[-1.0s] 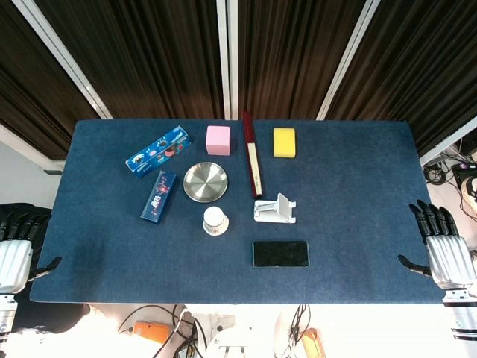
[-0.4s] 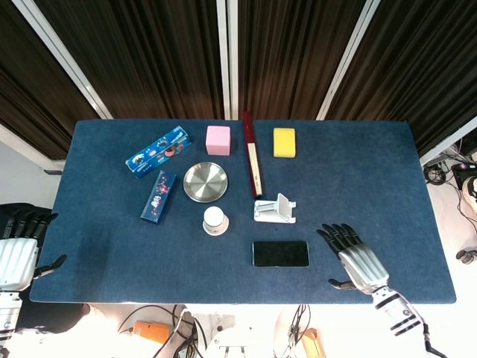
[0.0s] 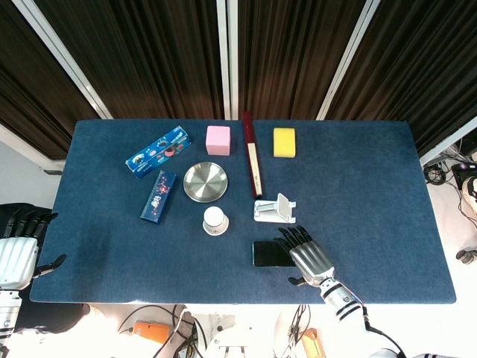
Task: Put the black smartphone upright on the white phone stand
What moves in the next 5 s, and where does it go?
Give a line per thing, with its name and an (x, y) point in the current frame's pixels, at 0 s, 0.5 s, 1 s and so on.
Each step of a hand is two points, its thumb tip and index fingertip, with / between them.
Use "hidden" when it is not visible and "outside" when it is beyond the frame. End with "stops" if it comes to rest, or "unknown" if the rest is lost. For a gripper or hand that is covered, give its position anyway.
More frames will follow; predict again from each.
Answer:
black smartphone: (280, 254) (280, 254) (280, 254) (276, 255) (269, 256) (265, 255) (273, 235) (288, 202) (284, 192) (280, 195) (279, 199)
right robot hand: (289, 279)/(274, 239) (274, 271)/(262, 236) (271, 268)/(259, 238) (266, 270)/(254, 240) (259, 271)/(247, 241) (256, 271)/(241, 241) (264, 251)/(254, 217) (281, 218)/(278, 181) (279, 207)/(277, 171) (276, 208)/(273, 174) (274, 212)/(270, 178)

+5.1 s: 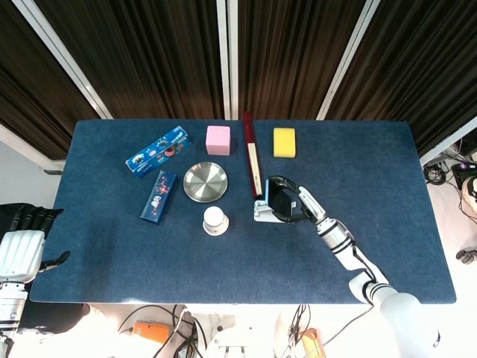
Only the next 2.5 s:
right robot hand: (274, 213)/(270, 179) (272, 219)/(269, 183) (273, 217)/(270, 182) (276, 219)/(274, 175) (299, 216)/(302, 167) (364, 237)/(379, 185)

